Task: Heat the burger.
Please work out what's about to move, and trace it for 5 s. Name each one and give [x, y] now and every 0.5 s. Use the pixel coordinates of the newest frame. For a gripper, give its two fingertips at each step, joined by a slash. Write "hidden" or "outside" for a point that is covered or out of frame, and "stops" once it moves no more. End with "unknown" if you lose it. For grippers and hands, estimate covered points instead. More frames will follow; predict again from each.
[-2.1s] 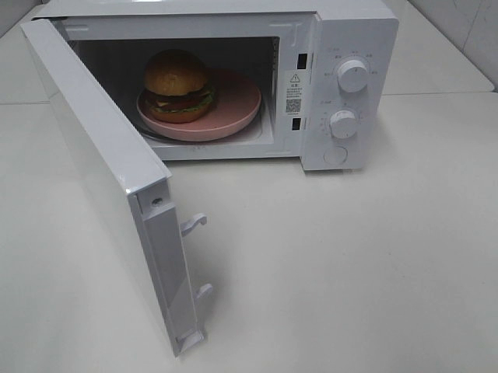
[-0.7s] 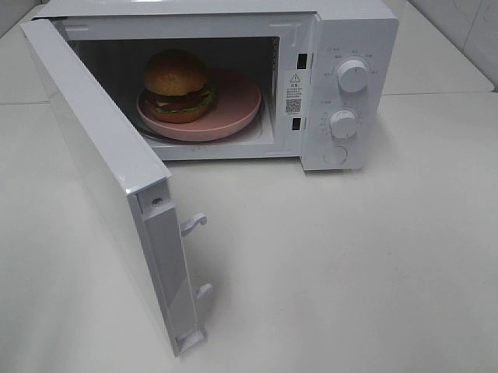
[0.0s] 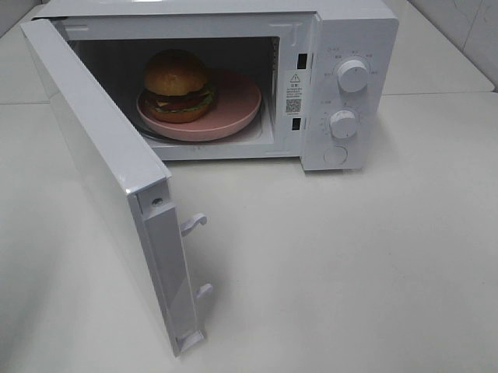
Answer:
white microwave door: [111, 171] [111, 171] [111, 171] [111, 171] [111, 171] [122, 166] [155, 145] [180, 109] [182, 106] stops
left gripper: outside outside outside outside outside [24, 73]/[27, 79] [66, 78]/[68, 82] [95, 77]/[98, 82] [132, 79]/[135, 83] [170, 76]/[173, 80] [204, 72]/[207, 76]

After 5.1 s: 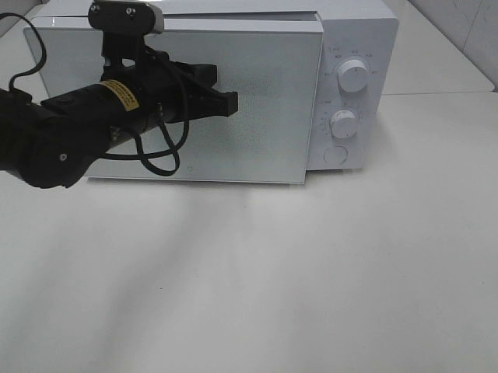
left gripper: [212, 72]/[216, 75] [240, 69]/[245, 73] [266, 68]/[272, 71] [282, 70]/[288, 73] [298, 75]/[305, 78] [331, 91]/[338, 95] [314, 174]/[315, 179] [277, 263]/[272, 269] [210, 290]/[203, 297] [107, 245]/[101, 251] [1, 231]/[0, 235]

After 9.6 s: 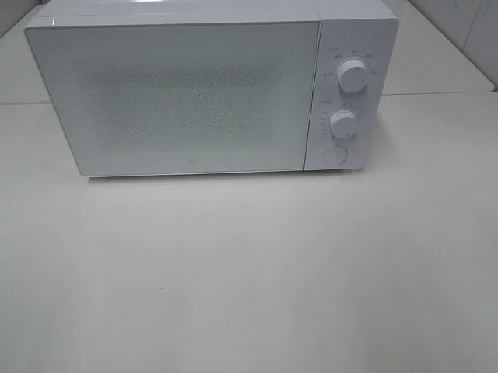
right gripper: outside outside [473, 87]/[478, 81] [465, 91]/[472, 85] [441, 108]/[448, 104] [394, 133]/[401, 130] [352, 145]/[360, 143] [318, 138]/[353, 136] [321, 114]/[371, 113] [315, 120]/[371, 119] [312, 126]/[369, 124]

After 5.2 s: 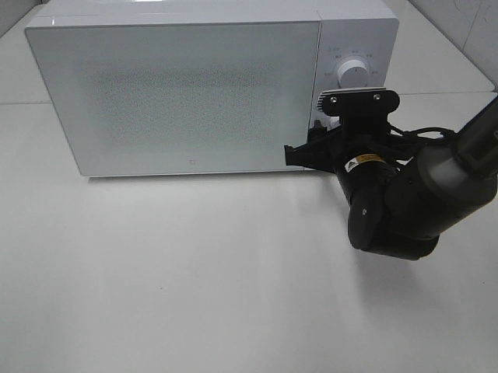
right gripper: [317, 127]/[366, 126] [328, 127]/[359, 126] [328, 124]/[359, 128] [333, 119]/[352, 132] [338, 114]/[345, 137] [342, 110]/[340, 140] [342, 110]/[341, 140] [342, 110]/[341, 140] [343, 110]/[343, 143] [347, 116]/[348, 152] [355, 114]/[363, 151]

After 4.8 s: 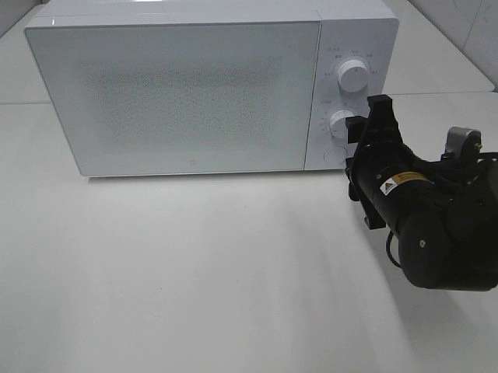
right gripper: [352, 124]/[353, 163] [360, 100]/[377, 133] [351, 135]/[375, 135] [345, 174]/[355, 166] [403, 200]/[406, 191] outside outside outside outside outside outside

